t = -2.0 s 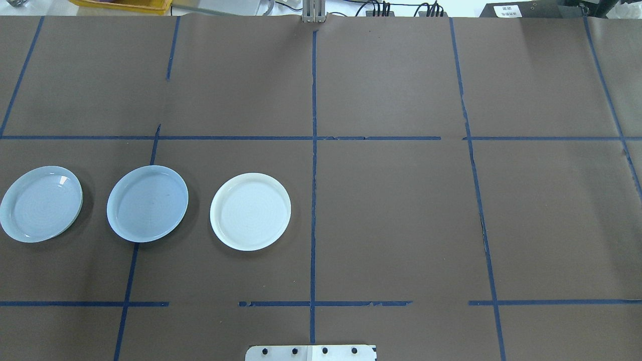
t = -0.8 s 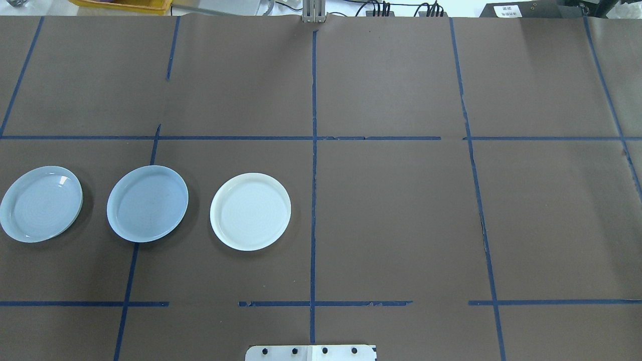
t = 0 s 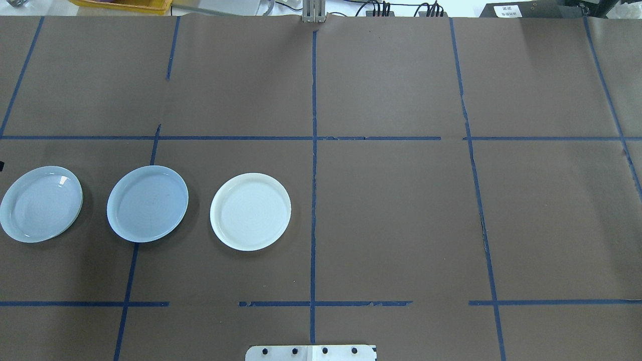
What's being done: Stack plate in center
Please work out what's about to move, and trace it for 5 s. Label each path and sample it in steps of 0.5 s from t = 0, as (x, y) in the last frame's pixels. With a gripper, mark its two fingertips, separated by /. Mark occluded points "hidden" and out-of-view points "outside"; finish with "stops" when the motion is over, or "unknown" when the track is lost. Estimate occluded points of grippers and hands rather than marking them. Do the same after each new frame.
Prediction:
light blue plate: (41, 204) (41, 204) (41, 204) (41, 204) (45, 203) (49, 203) (25, 187) (14, 171) (50, 159) (107, 185) (126, 197)
gripper: (3, 166)/(0, 180) (16, 183)/(0, 195) (26, 194)/(2, 204) (29, 201)/(4, 210) (24, 203)/(10, 208) (20, 200)/(15, 203) outside outside (16, 163)/(11, 166) (72, 192)/(67, 195) (92, 204)/(88, 206)

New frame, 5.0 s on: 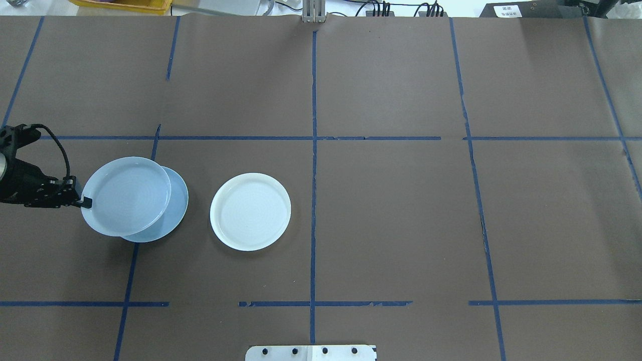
light blue plate: (125, 197) (147, 203) stops
white plate: (250, 212) (250, 212) (250, 212) (250, 212) (250, 212) (250, 212) (250, 212) (250, 211) (248, 209) (235, 204) (199, 194)
gripper: (91, 204)/(87, 206) (108, 203)/(94, 208) (135, 193)/(104, 204) (182, 185)/(146, 198) (214, 187)/(175, 199) (232, 211)/(193, 220) (229, 219)/(202, 225) (222, 221)/(210, 223) (214, 216)/(210, 218) (197, 210)/(193, 212) (159, 197)/(155, 199)

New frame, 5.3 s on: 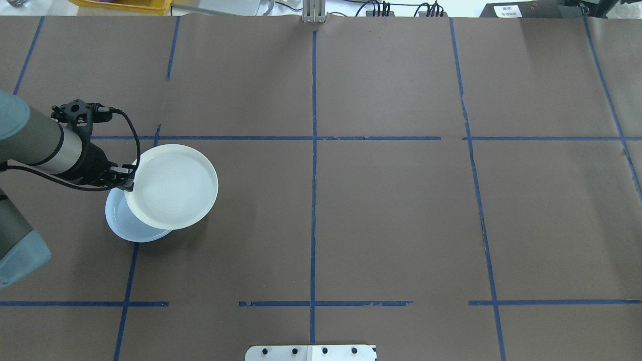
white plate: (172, 187) (137, 188) (137, 195) (146, 202) stops
gripper: (132, 188)/(128, 191) (99, 186)/(95, 189) (95, 186)/(83, 189) (92, 173)/(73, 177) (85, 163)/(68, 167) outside outside outside outside outside outside

